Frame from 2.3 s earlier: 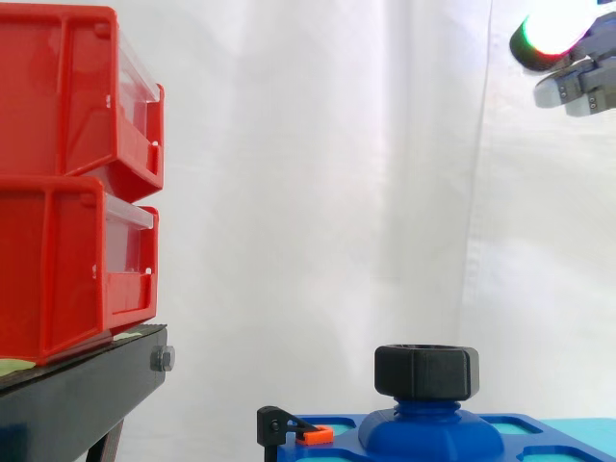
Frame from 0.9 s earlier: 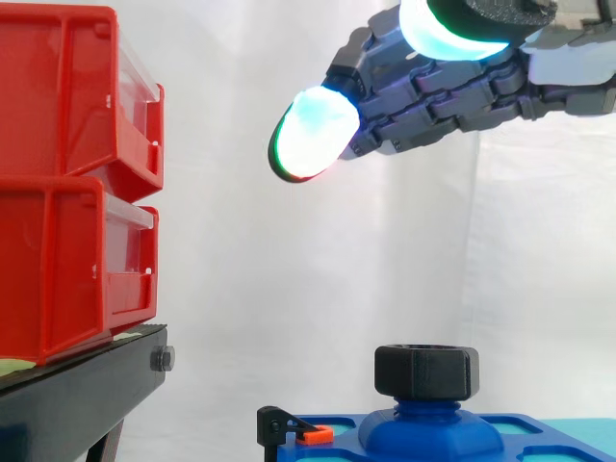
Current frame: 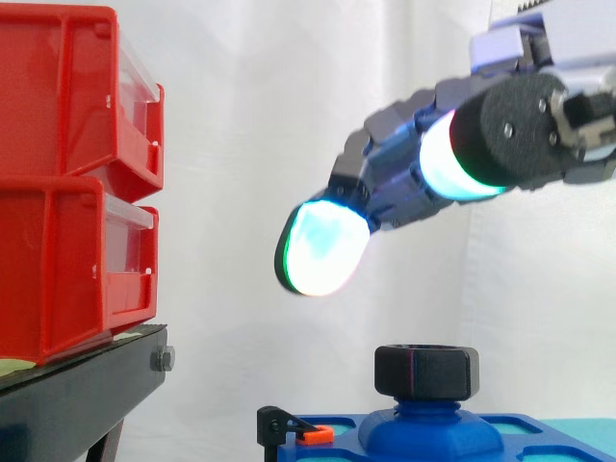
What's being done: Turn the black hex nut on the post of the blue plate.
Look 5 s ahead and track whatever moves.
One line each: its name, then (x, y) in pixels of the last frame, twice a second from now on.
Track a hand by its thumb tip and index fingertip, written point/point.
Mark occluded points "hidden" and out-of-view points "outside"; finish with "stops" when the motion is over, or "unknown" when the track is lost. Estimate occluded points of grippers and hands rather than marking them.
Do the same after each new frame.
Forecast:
robot hand: (431, 171)/(310, 287) (431, 277)/(316, 379) (446, 309)/(329, 407) (455, 309)/(336, 406) (461, 303)/(341, 399) (468, 300)/(345, 392) (475, 300)/(347, 386) (482, 300)/(349, 381) (488, 280)/(357, 364) (493, 261)/(369, 352) (483, 249)/(362, 347)

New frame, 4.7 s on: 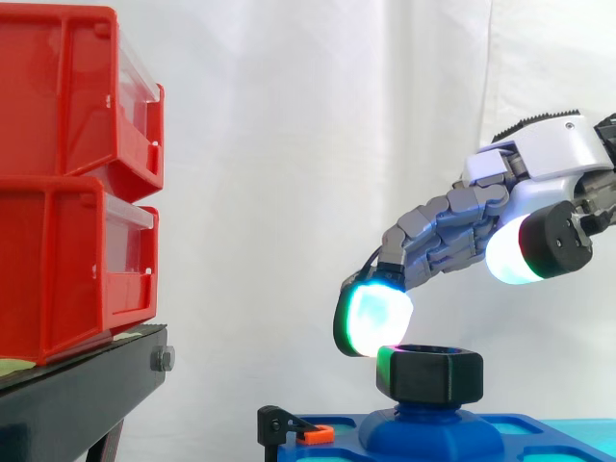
robot hand: (495, 257)/(374, 350) (475, 244)/(354, 345) (456, 232)/(333, 339) (439, 238)/(316, 350) (433, 255)/(306, 367) (466, 296)/(322, 386) (494, 327)/(336, 400) (508, 314)/(347, 393) (518, 306)/(356, 386) (524, 304)/(361, 380) (530, 302)/(367, 373)

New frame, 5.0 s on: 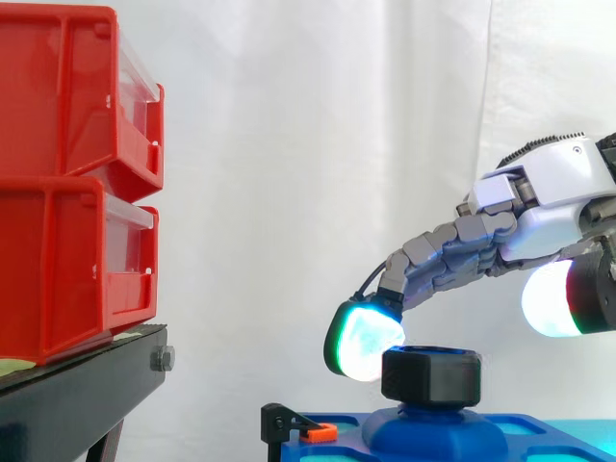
robot hand: (530, 302)/(367, 373) (528, 275)/(381, 355) (525, 246)/(393, 335) (504, 218)/(379, 318) (469, 261)/(342, 370) (456, 295)/(328, 409) (462, 311)/(333, 424) (472, 301)/(341, 414) (478, 292)/(345, 401) (482, 284)/(348, 386) (489, 277)/(352, 376)

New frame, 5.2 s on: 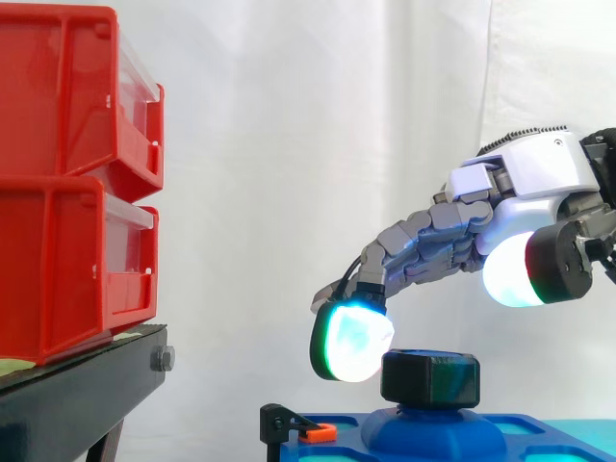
robot hand: (492, 274)/(354, 373) (499, 274)/(358, 370) (508, 274)/(365, 369) (513, 271)/(374, 367) (515, 267)/(381, 364) (503, 238)/(374, 337) (481, 231)/(353, 335) (477, 252)/(343, 364) (492, 285)/(347, 407) (499, 296)/(357, 412) (505, 296)/(360, 406)

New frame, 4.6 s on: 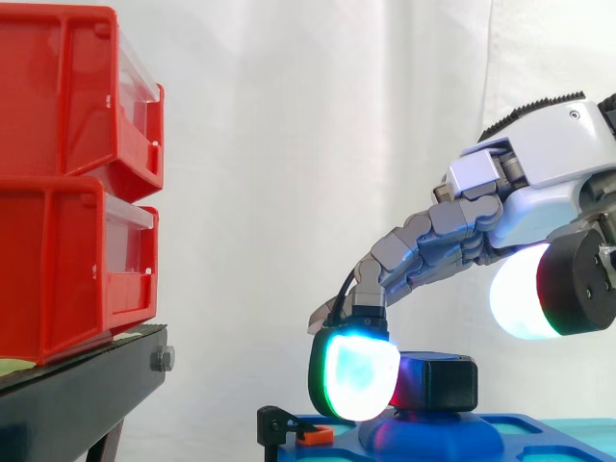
robot hand: (500, 297)/(358, 412) (506, 296)/(361, 404) (511, 294)/(362, 397) (510, 292)/(357, 388) (518, 290)/(359, 379) (528, 286)/(367, 373) (534, 283)/(378, 372) (532, 249)/(396, 346) (530, 254)/(395, 365) (527, 272)/(387, 397) (525, 289)/(380, 430)

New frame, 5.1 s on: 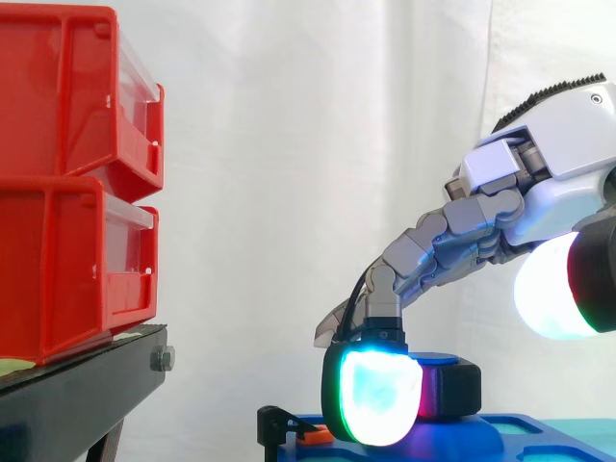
robot hand: (525, 293)/(378, 436) (534, 303)/(368, 428) (543, 313)/(360, 422) (555, 324)/(363, 425) (566, 335)/(367, 427) (551, 322)/(362, 406) (548, 325)/(364, 403) (547, 329)/(367, 403) (543, 324)/(364, 389) (547, 327)/(364, 381) (551, 330)/(363, 372)

